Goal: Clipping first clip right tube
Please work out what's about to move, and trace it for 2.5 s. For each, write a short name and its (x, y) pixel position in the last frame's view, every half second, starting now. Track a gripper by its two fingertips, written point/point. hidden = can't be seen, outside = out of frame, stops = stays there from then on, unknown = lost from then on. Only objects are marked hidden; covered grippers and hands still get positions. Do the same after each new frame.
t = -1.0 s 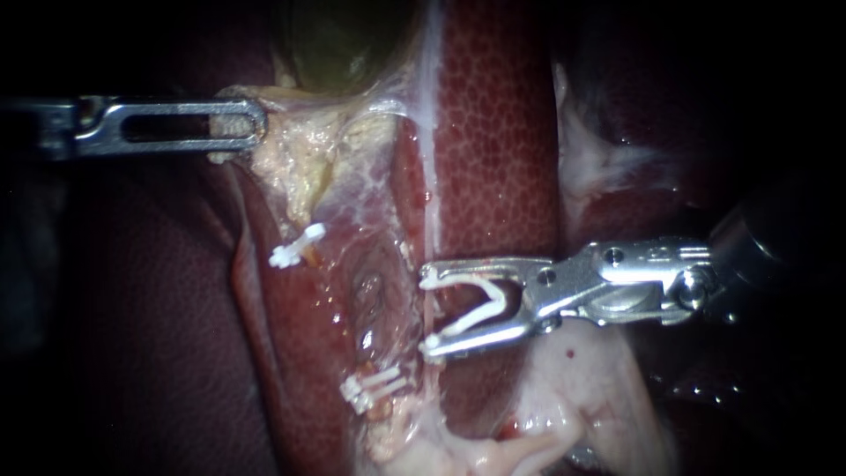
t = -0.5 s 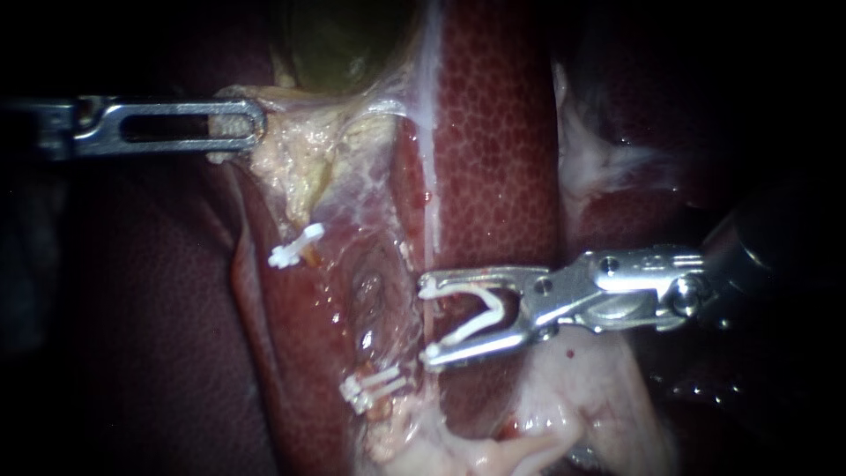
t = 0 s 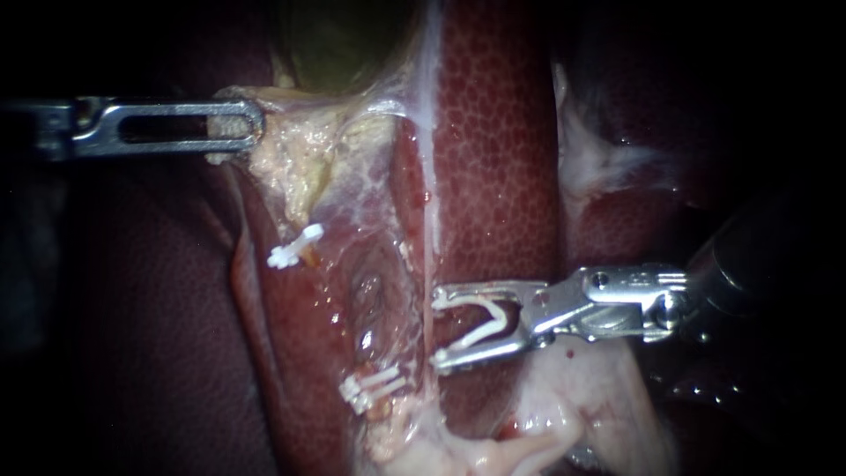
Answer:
white surgical clip: (471, 325) (473, 328) (452, 335) (436, 341) (424, 346) (412, 351)
right gripper: (435, 296)/(435, 364) (438, 299)/(439, 366) (419, 309)/(417, 372) (404, 321)/(402, 373) (392, 333)/(392, 371) (380, 345)/(381, 370)

